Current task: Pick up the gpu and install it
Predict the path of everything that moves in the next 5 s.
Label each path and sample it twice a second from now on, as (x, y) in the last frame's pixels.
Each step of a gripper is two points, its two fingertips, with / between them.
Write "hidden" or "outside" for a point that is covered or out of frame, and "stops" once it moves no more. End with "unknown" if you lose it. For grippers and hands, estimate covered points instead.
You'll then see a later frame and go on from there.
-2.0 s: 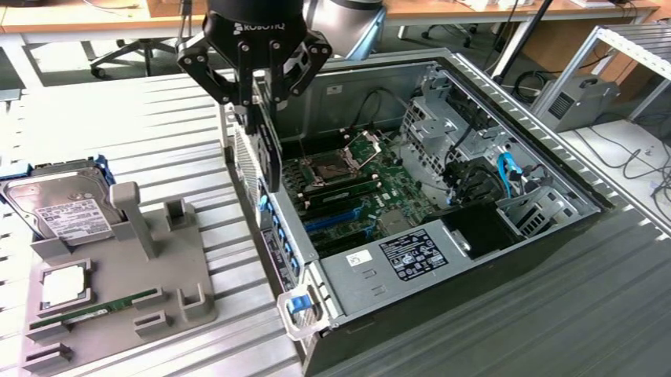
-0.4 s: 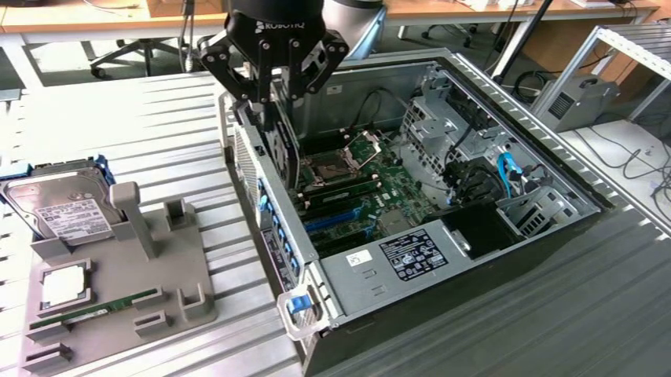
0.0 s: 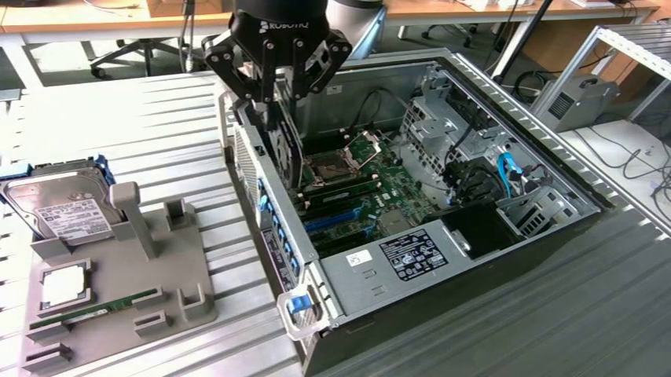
graphics card: (284, 137) (289, 137) (293, 136) (298, 135) (302, 134) (306, 134) (310, 133) (327, 132) (347, 132) (367, 131) (369, 132)
gripper: (286, 123)/(271, 126) (291, 123)/(276, 125) (295, 122)/(280, 124) (300, 121)/(285, 123) (304, 120)/(289, 122) (307, 120)/(292, 122) (311, 119)/(297, 121) (320, 117)/(306, 119) (357, 112)/(344, 114) (365, 118)/(352, 120) (367, 120)/(354, 122)

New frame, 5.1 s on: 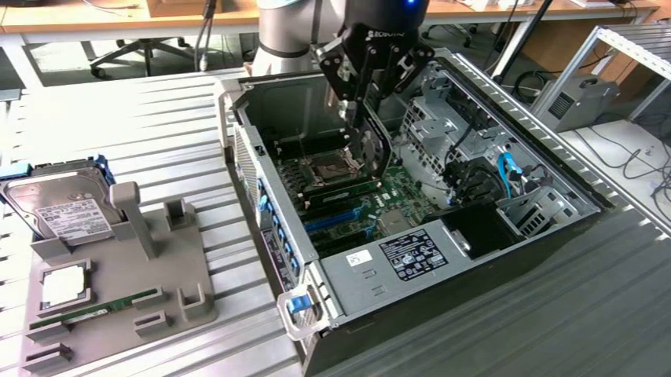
graphics card: (369, 132) (370, 133) (371, 134) (372, 135) (373, 136) (374, 136) (375, 137) (376, 137) (379, 136) (381, 135) (384, 134)
gripper: (367, 120)/(355, 122) (369, 121)/(356, 123) (370, 123)/(358, 124) (372, 123)/(359, 125) (373, 124)/(361, 126) (374, 125)/(362, 127) (375, 126)/(363, 128) (377, 126)/(365, 128) (380, 126)/(368, 128) (382, 126)/(371, 128) (385, 125)/(373, 127)

